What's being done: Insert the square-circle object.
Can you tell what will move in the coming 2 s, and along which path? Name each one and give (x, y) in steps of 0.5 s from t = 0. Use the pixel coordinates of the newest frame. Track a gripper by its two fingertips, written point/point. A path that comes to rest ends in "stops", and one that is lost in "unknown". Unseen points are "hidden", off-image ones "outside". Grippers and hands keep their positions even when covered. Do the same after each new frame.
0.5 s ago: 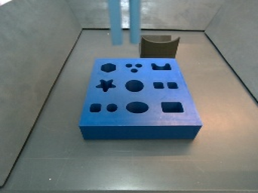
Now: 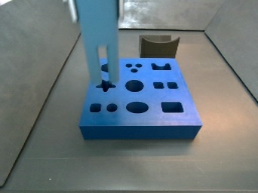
light blue square-circle peg: (101, 35) (98, 68) (98, 69) (98, 79) (100, 87)
robot gripper: (75, 22)/(121, 21) (75, 58)/(118, 56) (77, 59)/(118, 58) (78, 70)/(118, 69) (81, 79)/(119, 79)

